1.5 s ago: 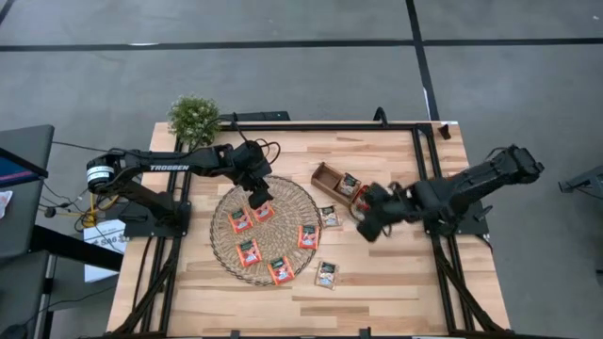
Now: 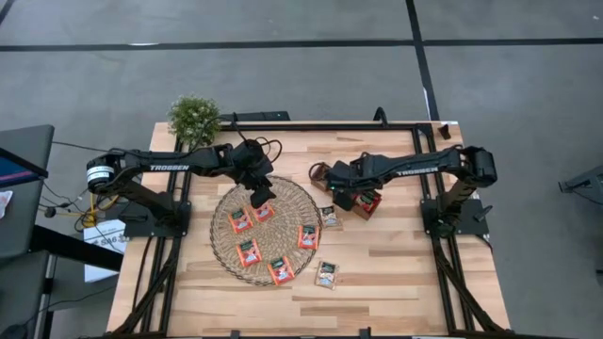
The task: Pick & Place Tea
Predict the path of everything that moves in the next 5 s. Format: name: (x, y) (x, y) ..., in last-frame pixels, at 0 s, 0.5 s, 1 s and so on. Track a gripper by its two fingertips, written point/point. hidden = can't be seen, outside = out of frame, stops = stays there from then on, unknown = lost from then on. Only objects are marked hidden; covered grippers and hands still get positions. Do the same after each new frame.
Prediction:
robot's right gripper: (351, 181)/(351, 181) (351, 180)/(351, 180) (354, 180)/(354, 180) (353, 180)/(353, 180) (350, 182)/(351, 181) (355, 182)/(360, 174) (360, 215)/(361, 205) (334, 252)/(334, 244) (326, 271)/(327, 263) (325, 268)/(327, 261) (330, 272)/(332, 265)

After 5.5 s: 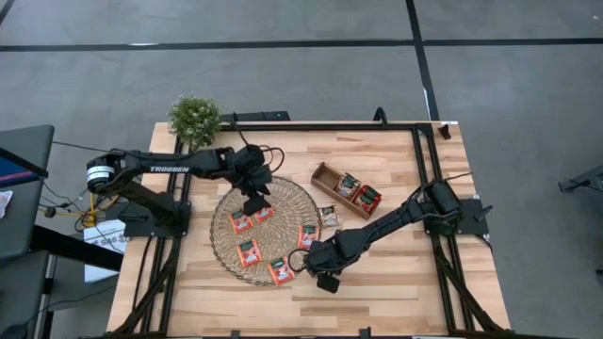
robot's left gripper: (270, 196)/(271, 207) (271, 198)/(271, 209) (271, 197)/(271, 209) (271, 197)/(271, 209) (277, 195)/(276, 207) (274, 183)/(273, 196) (267, 181)/(265, 195) (264, 182)/(262, 197) (247, 187)/(245, 200) (243, 190)/(241, 203) (242, 190)/(241, 204)
robot's right gripper: (332, 269)/(332, 269) (336, 264)/(336, 264) (338, 240)/(338, 240) (334, 225)/(334, 225) (337, 198)/(337, 198) (348, 178)/(348, 178) (357, 175)/(357, 175) (355, 175)/(355, 175) (355, 178)/(355, 178) stops

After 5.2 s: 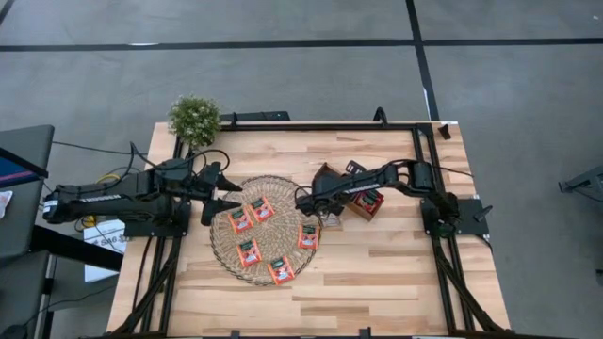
robot's right gripper: (352, 181)/(352, 181) (352, 186)/(353, 184) (348, 191)/(353, 182) (336, 214)/(336, 204) (328, 213)/(325, 204) (323, 216)/(320, 208) (320, 207)/(318, 200) (326, 214)/(324, 208) (328, 212)/(326, 205) (327, 211)/(326, 208) (329, 207)/(329, 206)

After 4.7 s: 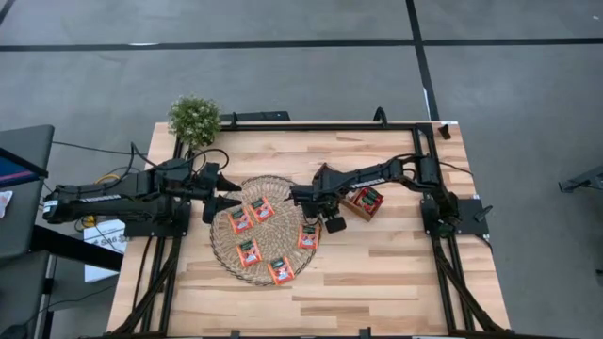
robot's right gripper: (327, 210)/(327, 210) (329, 202)/(329, 202) (344, 183)/(344, 183) (356, 181)/(356, 181) (355, 178)/(355, 178) (355, 181)/(355, 181) (354, 181)/(354, 181) (354, 180)/(355, 180) stops

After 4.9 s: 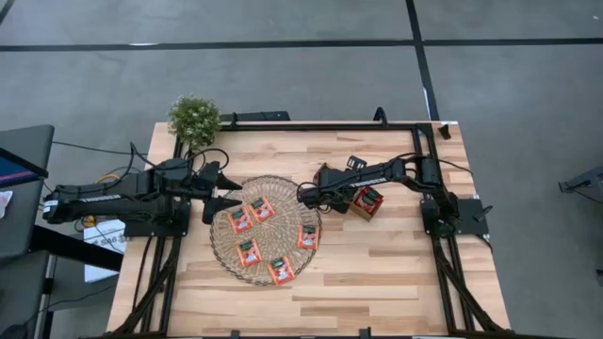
robot's left gripper: (242, 188)/(242, 202) (242, 188)/(242, 202) (242, 188)/(242, 202) (242, 192)/(241, 204) (242, 192)/(241, 204) (244, 192)/(244, 200) (252, 188)/(252, 197) (265, 184)/(266, 191) (274, 189)/(278, 195) (253, 193)/(262, 203) (248, 191)/(257, 201)
robot's right gripper: (354, 182)/(356, 177) (354, 182)/(357, 174) (353, 181)/(356, 174) (343, 170)/(349, 162) (360, 184)/(364, 178) (348, 211)/(351, 205) (352, 216)/(353, 210) (372, 206)/(372, 201) (388, 199)/(387, 193) stops

